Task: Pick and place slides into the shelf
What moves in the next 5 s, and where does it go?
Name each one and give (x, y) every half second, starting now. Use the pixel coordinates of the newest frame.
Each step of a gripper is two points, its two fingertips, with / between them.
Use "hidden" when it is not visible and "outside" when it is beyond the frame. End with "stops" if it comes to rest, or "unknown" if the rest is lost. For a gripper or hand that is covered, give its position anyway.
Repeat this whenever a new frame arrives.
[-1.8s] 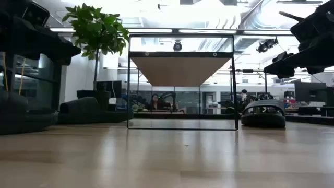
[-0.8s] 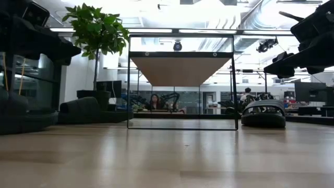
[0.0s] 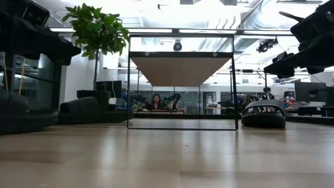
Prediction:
robot's left gripper: (82, 43)/(65, 36) (82, 43)/(65, 36) (82, 43)/(65, 36) (82, 43)/(65, 36) (82, 43)/(65, 36) (82, 43)/(65, 36) (82, 43)/(65, 36) (82, 43)/(65, 36) (82, 43)/(65, 35) (84, 27)/(68, 16) (88, 31)/(76, 21)

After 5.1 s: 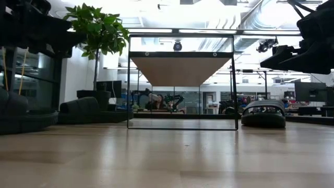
robot's left gripper: (88, 28)/(76, 17) (88, 6)/outside (87, 6)/outside outside outside (88, 7)/outside stops
robot's right gripper: (277, 66)/(260, 66) (265, 7)/(256, 18) outside/(258, 9) outside/(262, 1) (252, 5)/(246, 19) (232, 24)/(232, 30) (242, 45)/(243, 40) (257, 62)/(257, 56) (267, 69)/(266, 64) (266, 85)/(263, 74) (269, 100)/(266, 87)

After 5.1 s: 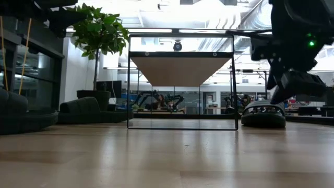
black slide sandal: (264, 114) (264, 114) (264, 114) (262, 114) (261, 114) (260, 114) (262, 113) (262, 102) (257, 87) (252, 66) (230, 38)
robot's right gripper: (272, 104)/(268, 90) (266, 105)/(264, 91) (268, 117)/(267, 102) (264, 115)/(265, 102) (260, 113)/(263, 101) (261, 110)/(263, 106) (262, 106)/(262, 106) (263, 91)/(263, 91) (260, 74)/(260, 74) (258, 54)/(258, 54) (241, 28)/(241, 28)

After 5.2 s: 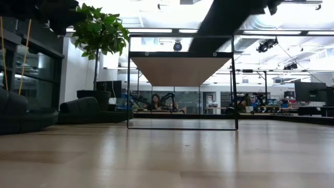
black slide sandal: (219, 26) (172, 8) hidden hidden hidden hidden hidden hidden hidden hidden hidden
robot's left gripper: (89, 10)/outside (85, 0)/outside outside outside outside outside outside outside outside outside outside
robot's right gripper: (231, 13)/(231, 13) outside outside outside outside outside outside outside outside stops

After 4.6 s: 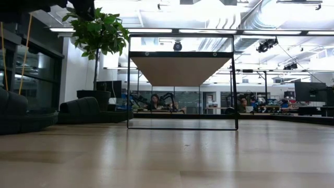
black slide sandal: hidden hidden hidden hidden hidden hidden (152, 10) (153, 21) (154, 17) (156, 19) (161, 25)
robot's left gripper: outside outside outside outside outside outside outside (117, 13)/(116, 14) (119, 7)/(117, 12) (119, 8)/(118, 15) (127, 24)/(126, 28)

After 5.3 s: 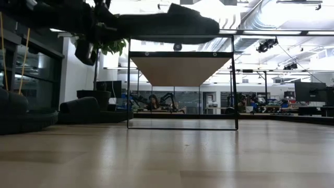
black slide sandal: (168, 26) (171, 32) (175, 37) (176, 40) (175, 40) (175, 39) (174, 41) stops
robot's left gripper: (134, 23)/(133, 29) (137, 40)/(136, 45) (137, 36)/(135, 41) (137, 32)/(135, 38) (137, 32)/(135, 38) (138, 29)/(134, 38) (139, 31)/(131, 46) (138, 42)/(127, 59) (133, 36)/(124, 51) (117, 29)/(108, 41) (108, 24)/(94, 26)

